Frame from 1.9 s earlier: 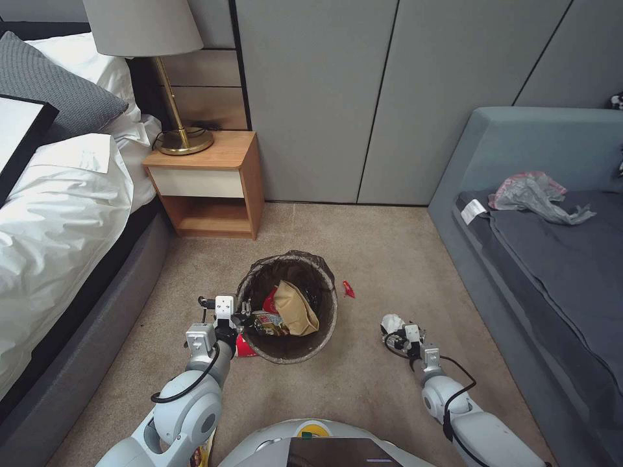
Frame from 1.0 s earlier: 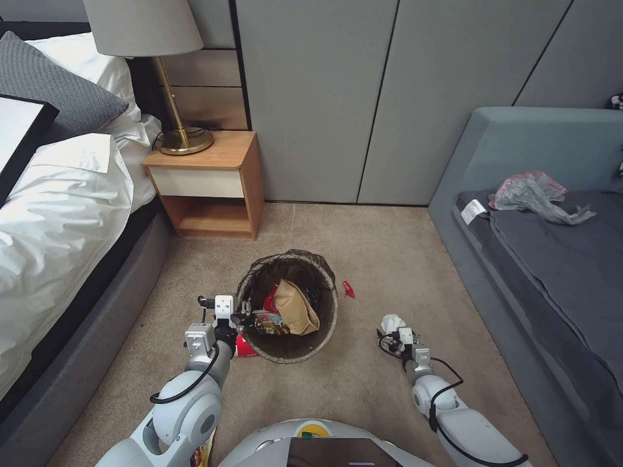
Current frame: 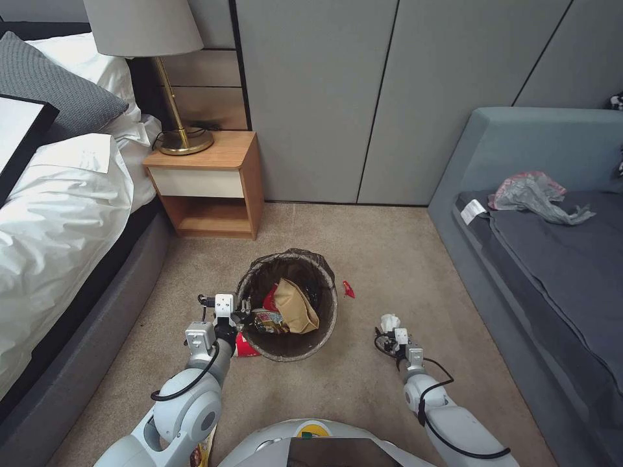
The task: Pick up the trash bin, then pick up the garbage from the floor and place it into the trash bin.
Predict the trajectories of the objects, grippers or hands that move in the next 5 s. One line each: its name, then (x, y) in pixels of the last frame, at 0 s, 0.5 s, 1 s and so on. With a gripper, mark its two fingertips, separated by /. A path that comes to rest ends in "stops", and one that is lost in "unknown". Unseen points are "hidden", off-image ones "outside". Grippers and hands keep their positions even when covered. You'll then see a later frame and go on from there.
crumpled white tissue: (390, 324) (390, 324) (392, 316) (393, 281) (376, 245) (356, 223) (323, 255) (303, 277) (298, 284) (292, 293) (285, 304)
robot's right gripper: (401, 331)/(378, 331) (397, 332)/(386, 332) (392, 329)/(392, 329) (402, 282)/(402, 282) (400, 227)/(400, 227) (356, 232)/(356, 232) (324, 261)/(324, 261) (310, 279)/(309, 280) (301, 291)/(300, 291) (307, 289)/(295, 298) (316, 285)/(290, 308)

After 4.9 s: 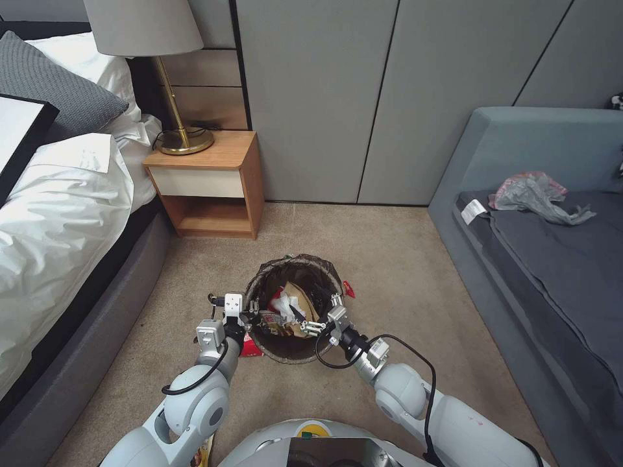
round trash bin with black liner: (293, 309) (295, 303) (293, 308) (290, 308) (286, 305) (283, 303) (284, 303) (283, 304) stops
crumpled white tissue: (284, 305) (289, 304) (285, 305) (282, 303) (278, 301) (276, 299) stops
small red wrapper: (349, 289) hidden (349, 289) (349, 289) (349, 289) (349, 289) (349, 289) (351, 299) (352, 303) (353, 308) (353, 311)
robot's left gripper: (259, 288)/(260, 288) (260, 289)/(261, 289) (258, 290)/(258, 290) (256, 289)/(256, 289) (253, 286)/(253, 286) (249, 285)/(249, 285) (249, 285)/(249, 285) (248, 286)/(249, 286) stops
robot's right gripper: (314, 287)/(291, 307) (322, 278)/(293, 301) (377, 237)/(342, 246) (402, 223)/(364, 227) (434, 237)/(393, 239) (430, 260)/(389, 263) (426, 266)/(386, 269) (425, 265)/(386, 267) (425, 264)/(386, 265) (424, 259)/(385, 262) (404, 261)/(372, 266)

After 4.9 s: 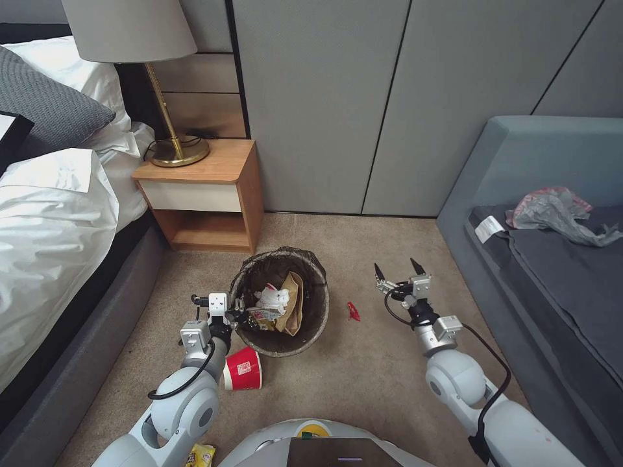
robot's right gripper: (409, 259)/(375, 264) (395, 261)/(366, 267) (381, 266)/(355, 274) (371, 279)/(347, 290) (367, 288)/(343, 299) (367, 300)/(343, 311) (361, 303)/(338, 312) (359, 305)/(335, 313) (362, 307)/(339, 315) (361, 305)/(337, 312) (364, 305)/(342, 311)

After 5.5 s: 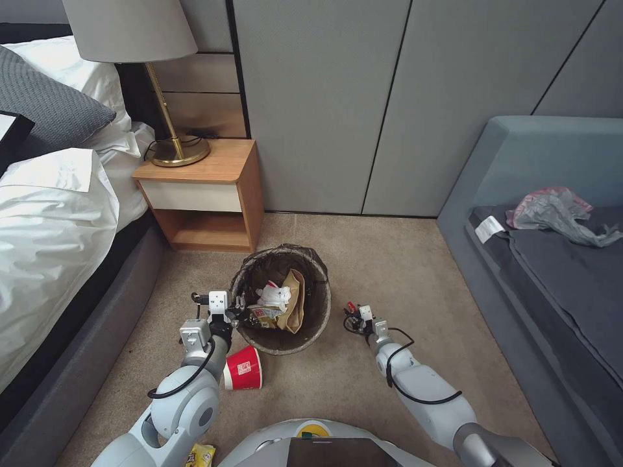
round trash bin with black liner: (280, 299) (280, 298) (282, 300) (284, 305) (286, 309) (289, 312) (290, 310) stops
crumpled white tissue: (274, 296) (274, 295) (276, 298) (276, 301) (278, 306) (281, 309) (283, 306) stops
small red wrapper: (353, 310) (353, 311) (363, 287) (378, 247) (378, 205) (348, 204) (312, 242) (296, 273) (293, 286) (290, 296) (287, 307)
robot's left gripper: (245, 283)/(245, 283) (245, 282)/(245, 282) (246, 282)/(246, 282) (247, 283)/(247, 283) (249, 286)/(249, 286) (252, 291)/(252, 291) (256, 291)/(257, 291) stops
robot's right gripper: (358, 306)/(345, 310) (351, 310)/(350, 310) (357, 302)/(357, 302) (363, 283)/(363, 283) (374, 251)/(374, 251) (378, 191)/(378, 191) (330, 212)/(330, 212) (298, 262)/(298, 262) (292, 278)/(292, 278) (292, 282)/(283, 293) (302, 274)/(278, 302)

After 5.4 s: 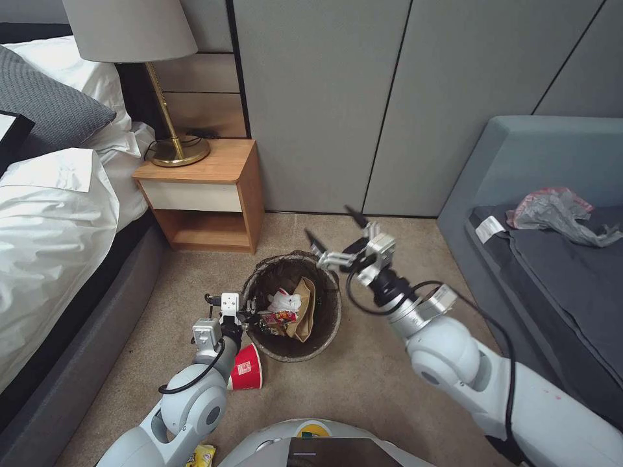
crumpled white tissue: (283, 303) (281, 300) (278, 298) (277, 297) stops
small red wrapper: (285, 315) (282, 314) (279, 311) (278, 310) stops
robot's right gripper: (348, 207)/(311, 230) (422, 197)/(379, 203) (437, 240)/(395, 243) (435, 271)/(393, 270) (432, 266)/(390, 265) (428, 266)/(387, 265) (425, 267)/(385, 266) (423, 269)/(383, 267) (426, 269)/(385, 266) (431, 268)/(390, 265) (431, 269)/(390, 265)

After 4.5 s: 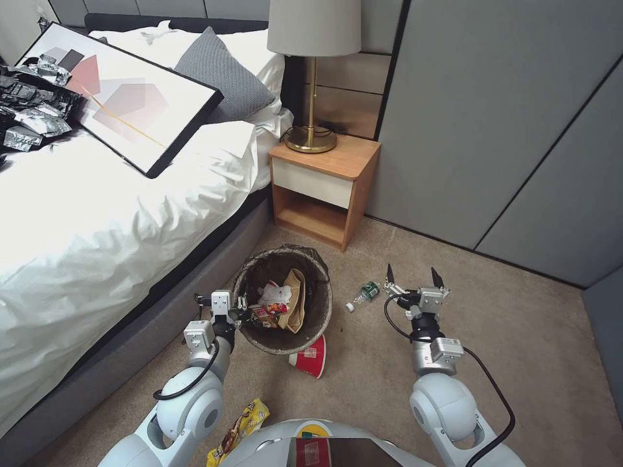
robot's right gripper: (431, 268)/(390, 265) (431, 269)/(390, 265) (431, 269)/(390, 264) (428, 272)/(389, 268) (405, 285)/(372, 277) (392, 295)/(363, 281) (381, 299)/(354, 283) (387, 306)/(360, 291) (384, 311)/(358, 295) (385, 317)/(360, 302) (386, 317)/(363, 304)

